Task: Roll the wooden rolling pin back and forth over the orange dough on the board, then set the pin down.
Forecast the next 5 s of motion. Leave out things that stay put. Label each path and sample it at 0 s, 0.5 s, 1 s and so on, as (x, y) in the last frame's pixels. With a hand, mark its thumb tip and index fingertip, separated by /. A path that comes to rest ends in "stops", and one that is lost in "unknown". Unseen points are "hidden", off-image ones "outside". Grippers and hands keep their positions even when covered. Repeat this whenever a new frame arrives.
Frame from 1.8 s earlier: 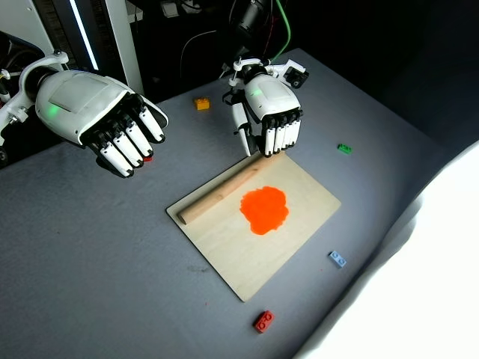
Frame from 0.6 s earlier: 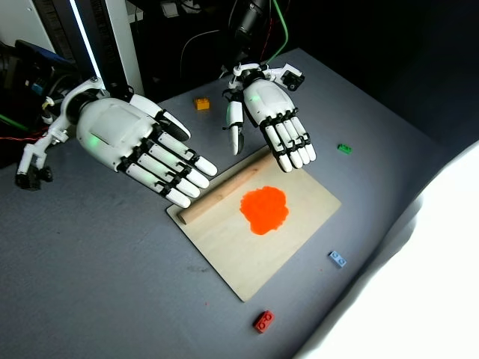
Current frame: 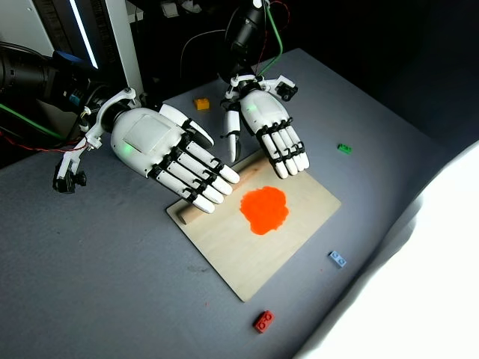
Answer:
wooden rolling pin: (232, 185) (232, 185) (232, 185) (232, 185) (233, 186) (234, 186) (235, 187) (239, 189) (242, 192) (247, 195) (251, 198)
left robot hand: (213, 145)/(239, 181) (219, 147)/(248, 179) (222, 161)/(250, 191) (225, 169)/(253, 200) (228, 175)/(255, 206) (228, 178)/(255, 209) (228, 180)/(255, 212) (231, 183)/(257, 216) (234, 186)/(261, 220) (238, 190)/(265, 224) (241, 193)/(268, 227)
right robot hand: (232, 162)/(284, 178) (233, 165)/(284, 182) (233, 167)/(283, 182) (230, 170)/(281, 185) (229, 172)/(280, 187) (231, 175)/(282, 190) (232, 177)/(284, 192) (234, 181)/(286, 196) (236, 185)/(287, 199) (239, 188)/(290, 203) (242, 192)/(294, 207)

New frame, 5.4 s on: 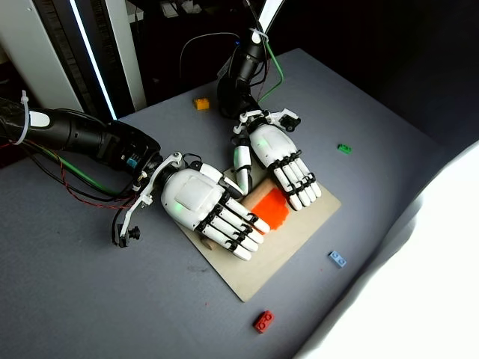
wooden rolling pin: (254, 200) (257, 203) (260, 205) (263, 207) (265, 210) (266, 212) (269, 215) (271, 217) (273, 220) (275, 222) (277, 225)
left robot hand: (243, 195)/(269, 230) (245, 200)/(272, 237) (249, 204)/(275, 242) (251, 207)/(278, 245) (255, 210)/(281, 251) (258, 212)/(285, 254) (261, 216)/(288, 259) (264, 219)/(291, 263) (266, 222)/(294, 267) (266, 224)/(294, 269) (265, 228)/(293, 273)
right robot hand: (245, 195)/(298, 209) (248, 199)/(302, 213) (251, 202)/(306, 217) (252, 204)/(308, 219) (254, 207)/(311, 221) (256, 209)/(314, 222) (258, 211)/(317, 225) (261, 214)/(321, 228) (263, 216)/(324, 231) (265, 217)/(326, 233) (270, 219)/(331, 235)

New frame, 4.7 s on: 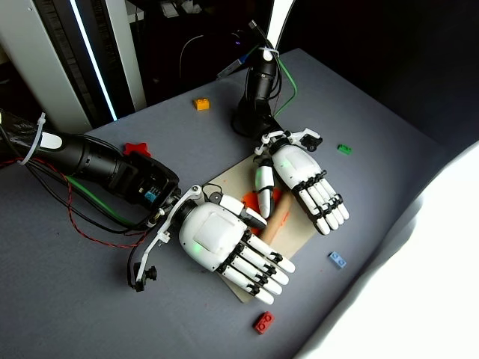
wooden rolling pin: (275, 222) (278, 227) (281, 231) (282, 232) (283, 233) (284, 233) stops
left robot hand: (266, 225)/(294, 270) (264, 230)/(292, 276) (262, 236)/(290, 281) (263, 235)/(290, 281) (263, 235)/(291, 281) (262, 235)/(291, 280) (260, 235)/(291, 278) (262, 228)/(295, 269) (264, 221)/(299, 259) (266, 218)/(302, 255) (267, 219)/(304, 256)
right robot hand: (266, 218)/(326, 234) (272, 220)/(333, 236) (279, 223)/(341, 239) (281, 224)/(342, 240) (283, 225)/(343, 240) (282, 225)/(341, 241) (278, 224)/(336, 242) (278, 224)/(335, 242) (278, 223)/(334, 241) (277, 222)/(332, 240) (275, 220)/(329, 240)

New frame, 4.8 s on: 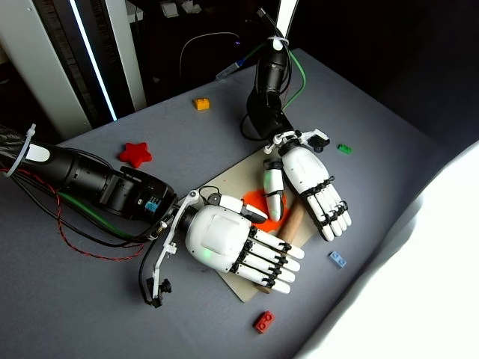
wooden rolling pin: (287, 235) (287, 235) (286, 235) (285, 234) (284, 234) (283, 233) (282, 231) (280, 228) (277, 225) (274, 222) (272, 219)
left robot hand: (267, 218)/(304, 256) (268, 219)/(305, 256) (267, 219)/(305, 257) (266, 220)/(303, 258) (263, 220)/(299, 259) (261, 220)/(295, 259) (262, 217)/(294, 256) (262, 212)/(293, 251) (259, 208)/(290, 246) (256, 204)/(286, 241) (253, 200)/(282, 237)
right robot hand: (275, 221)/(330, 240) (274, 219)/(327, 239) (272, 218)/(326, 238) (272, 218)/(326, 238) (273, 218)/(326, 239) (274, 218)/(324, 240) (275, 218)/(322, 240) (275, 218)/(320, 239) (273, 215)/(317, 236) (269, 209)/(312, 231) (264, 204)/(306, 227)

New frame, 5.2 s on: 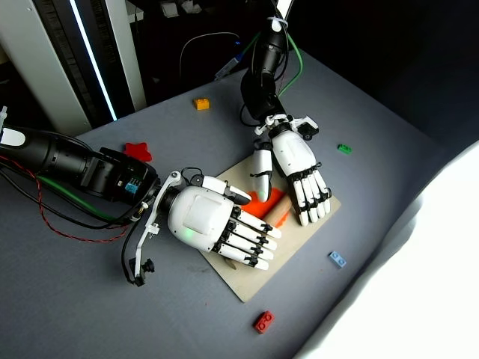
wooden rolling pin: (271, 218) (269, 216) (265, 212) (262, 209) (259, 206) (257, 204) (256, 202) (254, 200) (253, 199) (251, 197) (249, 196)
left robot hand: (251, 199)/(281, 236) (247, 196)/(277, 232) (242, 191)/(272, 226) (238, 187)/(267, 221) (234, 184)/(264, 217) (231, 183)/(262, 215) (229, 182)/(260, 213) (227, 180)/(258, 211) (226, 180)/(258, 210) (224, 178)/(255, 207) (221, 177)/(253, 205)
right robot hand: (263, 202)/(305, 225) (261, 198)/(302, 223) (257, 193)/(298, 217) (254, 187)/(295, 211) (250, 183)/(292, 207) (248, 179)/(290, 203) (245, 175)/(288, 199) (244, 171)/(287, 194) (243, 169)/(286, 190) (238, 167)/(280, 188) (232, 164)/(275, 186)

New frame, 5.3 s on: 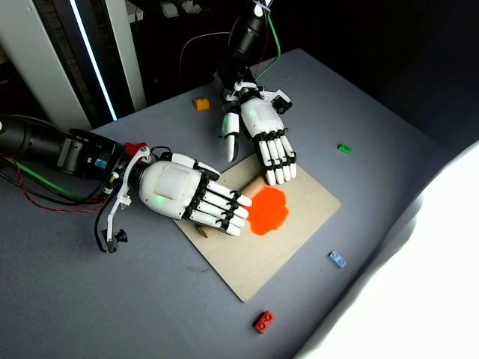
wooden rolling pin: (248, 194) (245, 192) (243, 190) (241, 188) stops
left robot hand: (220, 176)/(251, 203) (217, 172)/(249, 199) (215, 169)/(246, 197) (213, 168)/(244, 196) (212, 169)/(243, 195) (212, 169)/(243, 195) (212, 168)/(243, 194) (213, 167)/(245, 194) (218, 165)/(252, 193) (223, 161)/(259, 190) (225, 159)/(264, 188)
right robot hand: (229, 162)/(272, 185) (226, 158)/(267, 183) (223, 155)/(263, 180) (221, 153)/(261, 178) (220, 151)/(259, 177) (219, 149)/(258, 175) (219, 147)/(258, 174) (219, 148)/(259, 175) (221, 150)/(260, 178) (223, 154)/(264, 183) (225, 156)/(266, 187)

